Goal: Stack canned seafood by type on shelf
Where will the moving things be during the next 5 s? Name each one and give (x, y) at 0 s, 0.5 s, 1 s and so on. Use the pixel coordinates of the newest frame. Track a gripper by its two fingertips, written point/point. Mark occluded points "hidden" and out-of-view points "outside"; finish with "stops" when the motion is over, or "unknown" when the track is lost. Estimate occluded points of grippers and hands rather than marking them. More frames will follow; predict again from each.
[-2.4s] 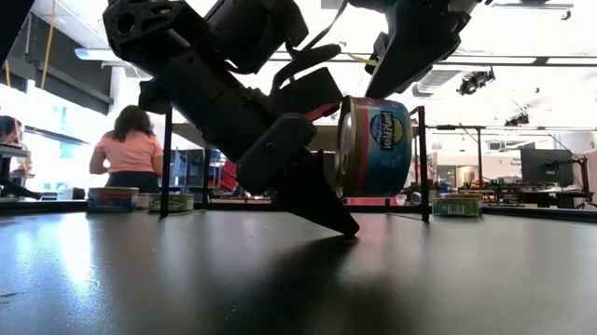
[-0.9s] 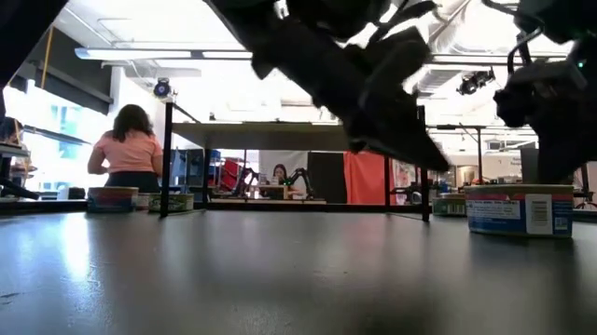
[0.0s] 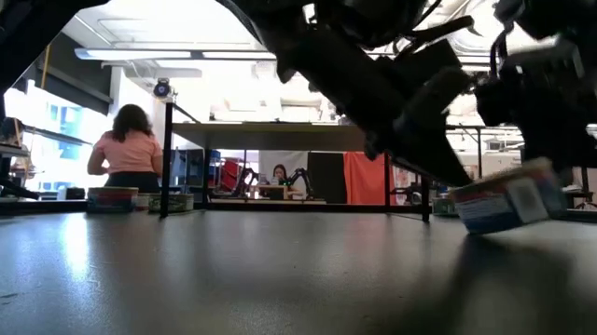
blue tuna can: (508, 197) (471, 189) (463, 188) (465, 188) (468, 189) (461, 189) (431, 150) (368, 76) (361, 80) (356, 97) (354, 100)
left gripper: (471, 186)/(465, 185) (442, 232)/(437, 227) (368, 208)/(362, 206) outside outside outside outside outside outside outside outside
right gripper: (528, 169)/(565, 181) (479, 136)/(513, 128) (458, 51)/(478, 54) (452, 88)/(493, 92) (446, 125)/(508, 131) (436, 156)/(504, 167) (420, 123)/(455, 133) (371, 59)/(374, 71) (367, 69)/(364, 81) (359, 88)/(359, 101) (357, 91)/(357, 105)

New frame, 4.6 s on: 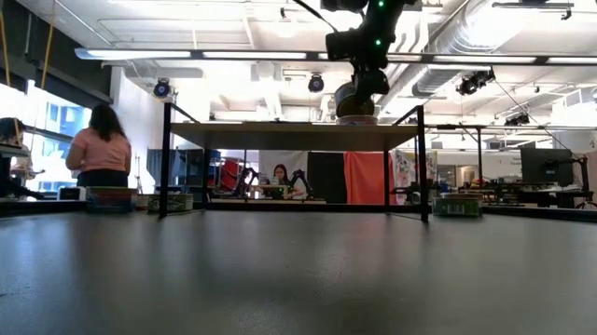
left gripper: outside outside outside outside outside outside outside outside (71, 59)/(65, 57) (123, 88)/(118, 87) (120, 132)/(116, 131)
right gripper: (357, 91)/(357, 105) (356, 91)/(356, 105) (356, 91)/(356, 105) (353, 87)/(351, 102) outside outside outside outside (417, 61)/(423, 64) (412, 39)/(418, 42) (404, 33)/(409, 36)

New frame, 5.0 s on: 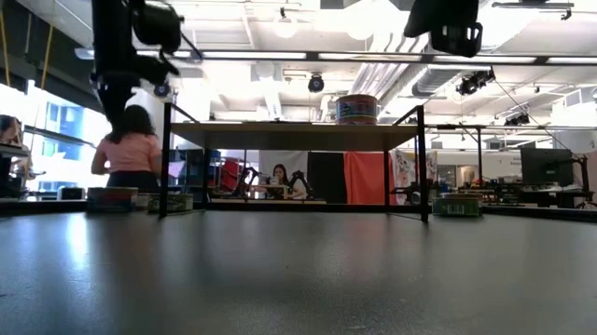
blue tuna can: (356, 106) (356, 106) (356, 106) (356, 106) (356, 106) (356, 106) (359, 106) (362, 106) (366, 107) (369, 107) (371, 107)
blue tuna can: (113, 200) (113, 200) (113, 200) (106, 200) (99, 200) (95, 200) (63, 201) (62, 201) (72, 201) (52, 201) (63, 203)
blue tuna can: (357, 124) (357, 124) (357, 124) (357, 124) (357, 124) (357, 124) (359, 124) (363, 125) (367, 125) (370, 125) (372, 125)
wooden shelf with black frame: (295, 149) (295, 149) (295, 149) (295, 149) (295, 149) (295, 149) (298, 149) (303, 149) (309, 148) (313, 148) (316, 147)
left gripper: (120, 132)/(116, 131) (108, 170)/(104, 169) (103, 185)/(99, 184) (91, 192)/(87, 192) (85, 193)/(80, 192) (85, 193)/(79, 192) (54, 190)/(49, 189) (52, 189)/(47, 188) (61, 188)/(55, 187) (36, 187)/(30, 186) (47, 186)/(40, 184)
right gripper: (404, 33)/(409, 36) (390, 29)/(396, 32) (386, 30)/(392, 33) (380, 26)/(385, 29) (377, 23)/(381, 26) (376, 22)/(381, 25) (376, 22)/(381, 25) (373, 26)/(378, 29) (369, 31)/(375, 34) (374, 23)/(379, 27) (378, 17)/(384, 20)

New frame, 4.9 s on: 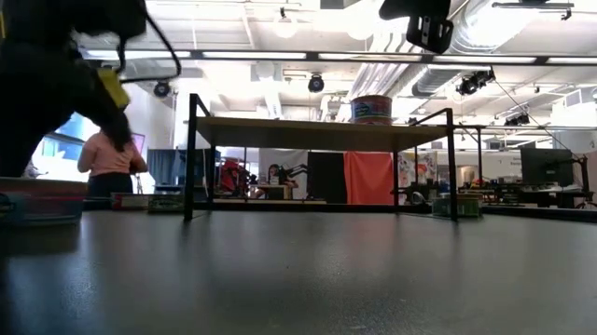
blue tuna can: (30, 202) (195, 206) (278, 207) (282, 207) (285, 207) (282, 206) (280, 194) (280, 187) stops
left gripper: (9, 186)/(3, 184) (196, 187)/(188, 185) (292, 188)/(285, 186) (279, 172)/(273, 170) (264, 173)/(258, 172) (258, 184)/(253, 183) (248, 208)/(244, 205) outside outside outside outside
right gripper: (379, 15)/(384, 19) (375, 23)/(381, 27) (426, 34)/(459, 28) (399, 121)/(474, 120) (368, 187)/(470, 190) (334, 196)/(439, 209) (294, 156)/(403, 175) (277, 131)/(369, 144) (278, 130)/(338, 134) (278, 138)/(312, 139) (279, 155)/(306, 166)

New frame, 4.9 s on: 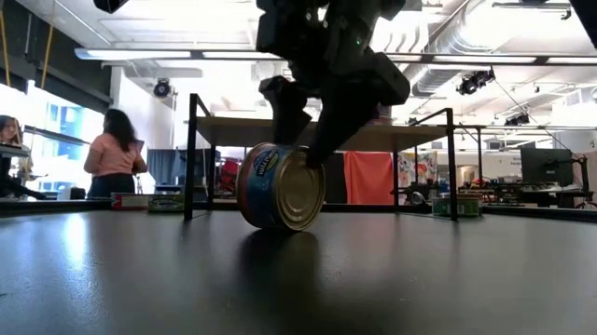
blue tuna can: (281, 187) (271, 175) (306, 143) (340, 112) (375, 80) (374, 83) (375, 84) (375, 83) (374, 83) (373, 82) (378, 78)
right gripper: (281, 156)/(311, 167) (273, 148)/(285, 162) (307, 122)/(315, 135) (341, 95)/(345, 107) (375, 69)/(375, 80) (374, 69)/(373, 81) (374, 70)/(373, 82) (373, 70)/(371, 82) (372, 69)/(369, 80) (370, 67)/(366, 78) (366, 69)/(362, 78)

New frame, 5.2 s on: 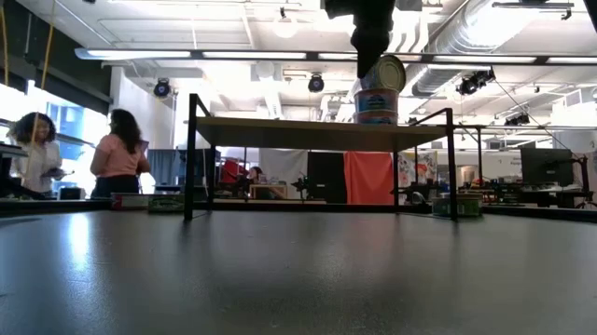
left gripper: outside outside outside outside outside outside outside (171, 7)/(167, 4) (178, 9)/(173, 6) (184, 11)/(179, 8) (183, 9)/(178, 6)
right gripper: (365, 72)/(360, 78) (363, 72)/(358, 77) (343, 63)/(340, 68) (353, 46)/(352, 55) (370, 26)/(372, 41) (378, 28)/(377, 47) (381, 31)/(378, 54) (380, 33)/(381, 54) (378, 23)/(376, 42) (377, 13)/(371, 30) (378, 33)/(375, 50)

